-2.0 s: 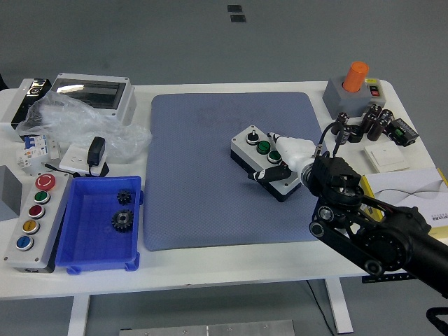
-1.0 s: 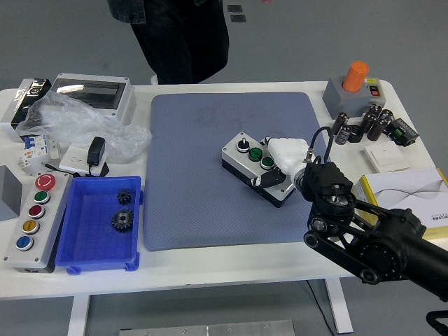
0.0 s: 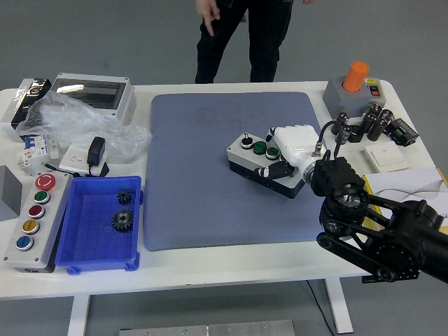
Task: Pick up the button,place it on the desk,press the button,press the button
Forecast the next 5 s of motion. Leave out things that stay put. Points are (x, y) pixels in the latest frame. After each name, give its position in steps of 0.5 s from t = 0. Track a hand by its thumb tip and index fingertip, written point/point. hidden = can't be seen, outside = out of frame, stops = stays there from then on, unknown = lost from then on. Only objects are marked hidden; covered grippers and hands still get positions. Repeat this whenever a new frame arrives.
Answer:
grey four-button control box: (267, 165) (271, 165) (270, 166) (271, 167) (269, 166) (268, 166) (267, 167) (266, 168) (264, 171) (262, 168) (243, 174)
white five-fingered robot hand: (255, 172)/(267, 139) (257, 169)/(271, 142) (265, 164)/(278, 140) (266, 161)/(272, 128) (245, 167)/(260, 128) (240, 169)/(257, 126) (245, 173)/(262, 132) (246, 180)/(261, 136) (251, 181)/(262, 144) (248, 179)/(259, 141) (233, 191)/(232, 147)
human hand on the left: (218, 18)/(212, 35) (229, 4)/(224, 8) outside outside outside (186, 10)/(184, 15) (167, 22)/(170, 24) (143, 39)/(147, 41) (161, 59)/(159, 64) outside outside
human hand on the right: (304, 1)/(307, 3) (294, 3)/(297, 6) (263, 12)/(264, 15) (229, 16)/(231, 20) (249, 15)/(250, 19) (289, 20)/(287, 23) (290, 34)/(287, 36) (265, 44)/(262, 45) (277, 69)/(273, 71) (267, 68)/(263, 69) (255, 70)/(252, 72)

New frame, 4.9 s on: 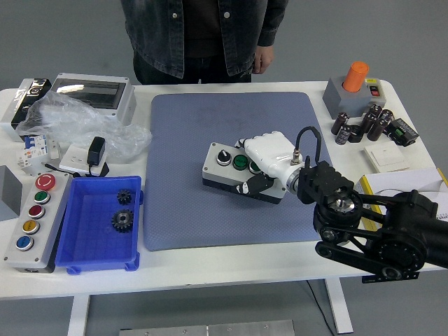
grey four-button control box: (245, 173) (234, 178) (245, 176) stops
white five-fingered robot hand: (234, 189)/(235, 146) (227, 197)/(218, 154) (237, 192)/(230, 151) (238, 193)/(232, 152) (238, 195)/(232, 153) (239, 195)/(232, 154) (241, 194)/(232, 154) (243, 191)/(235, 150) (246, 183)/(238, 132) (275, 169)/(277, 111) (303, 174)/(298, 127)

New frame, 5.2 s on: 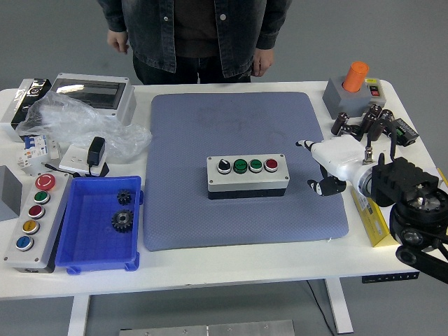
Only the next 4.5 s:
white five-fingered robot hand: (308, 182)/(296, 144) (300, 182)/(281, 157) (291, 186)/(279, 162) (282, 188)/(265, 165) (284, 181)/(267, 159) (285, 184)/(268, 160) (284, 167)/(267, 142) (279, 175)/(270, 136) (271, 182)/(274, 129) (267, 178)/(275, 127)
human hand on the left: (125, 51)/(127, 53) (120, 39)/(119, 41) outside outside outside outside outside outside outside outside
human hand on the right: (255, 73)/(252, 74) (249, 71)/(246, 74) (150, 53)/(158, 58) outside outside outside outside outside outside outside

